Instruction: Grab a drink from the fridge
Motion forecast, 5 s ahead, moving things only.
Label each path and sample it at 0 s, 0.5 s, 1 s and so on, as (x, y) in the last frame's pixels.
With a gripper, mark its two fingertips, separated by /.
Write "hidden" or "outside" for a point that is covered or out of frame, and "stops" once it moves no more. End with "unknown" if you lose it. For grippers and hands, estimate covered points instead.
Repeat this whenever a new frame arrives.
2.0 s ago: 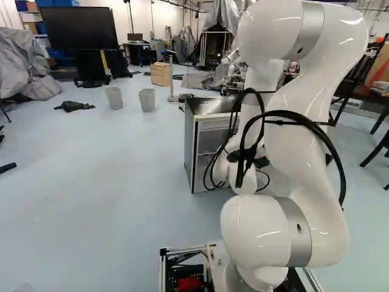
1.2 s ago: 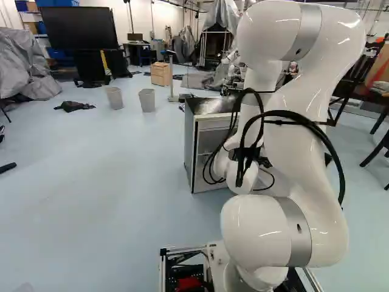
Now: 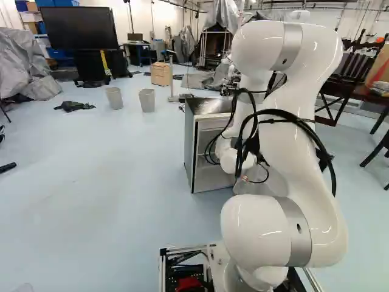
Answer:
robot's right gripper: (260, 147)/(284, 159) (262, 146)/(284, 160) (263, 146)/(283, 161) (265, 143)/(285, 158) (268, 143)/(288, 159) (269, 144)/(288, 160) (271, 144)/(290, 160) (272, 144)/(292, 161) (272, 145)/(293, 160) (271, 145)/(294, 158) (273, 144)/(296, 157)

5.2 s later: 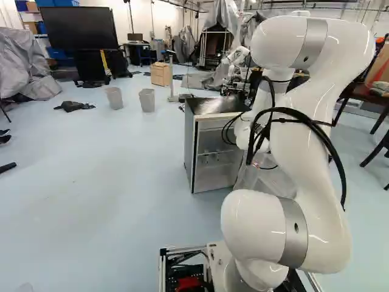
robot's right gripper: (275, 144)/(298, 157) (276, 144)/(298, 158) (275, 145)/(298, 159) (275, 146)/(297, 159) (277, 147)/(296, 158) (283, 150)/(291, 155) (282, 149)/(291, 154) (281, 148)/(290, 153) (281, 145)/(290, 150) (281, 142)/(290, 147) (278, 142)/(287, 146)

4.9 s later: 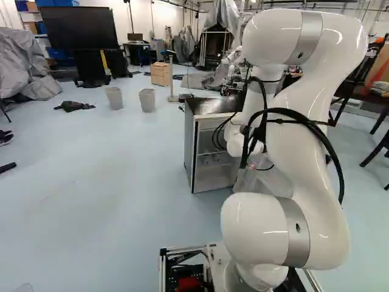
robot's right gripper: (279, 142)/(288, 146) (272, 142)/(282, 146) (261, 140)/(271, 143) (251, 140)/(261, 142) (241, 141)/(251, 142) (233, 141)/(243, 141) (232, 137)/(242, 138) (228, 135)/(238, 135) (222, 130)/(232, 130) (216, 125)/(226, 125) (212, 120)/(221, 120)

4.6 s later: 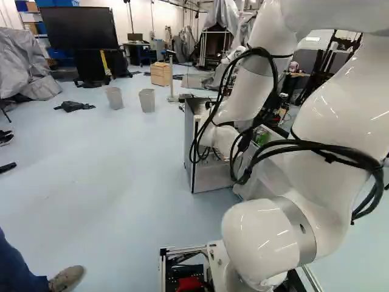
robot's right gripper: (215, 124)/(225, 124) (211, 118)/(221, 118) (210, 110)/(220, 110) (208, 107)/(217, 107) (206, 106)/(215, 106) (204, 105)/(213, 105) (204, 100)/(212, 100) (204, 99)/(212, 99) (203, 100)/(211, 101) (202, 101)/(212, 101) (198, 102)/(219, 103)

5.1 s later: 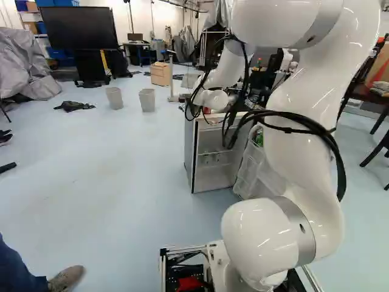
robot's right gripper: (198, 102)/(219, 103) (203, 105)/(225, 106) (211, 107)/(234, 109) (219, 106)/(243, 109) (228, 105)/(252, 109) (236, 103)/(261, 108) (244, 107)/(269, 112) (252, 108)/(278, 115) (261, 110)/(286, 117) (268, 113)/(294, 121) (275, 117)/(301, 126)

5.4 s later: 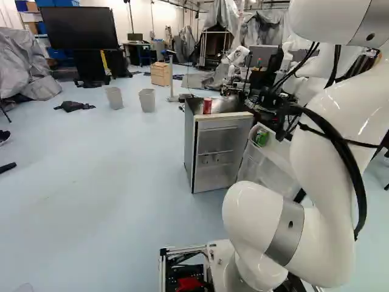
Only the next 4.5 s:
mini fridge door: (275, 170) (275, 170) (275, 170) (275, 170) (275, 170) (274, 170) (268, 171) (262, 172) (256, 172) (249, 173)
green soda can: (261, 138) (261, 138) (261, 138) (261, 138) (261, 138) (261, 138) (258, 138) (255, 137) (252, 137) (249, 136)
robot's right gripper: (280, 120)/(307, 130) (288, 126)/(315, 137) (290, 132)/(316, 144) (289, 132)/(314, 145) (287, 131)/(311, 146) (285, 132)/(309, 146) (282, 133)/(306, 147) (278, 134)/(302, 148) (273, 135)/(298, 149) (267, 136)/(292, 151)

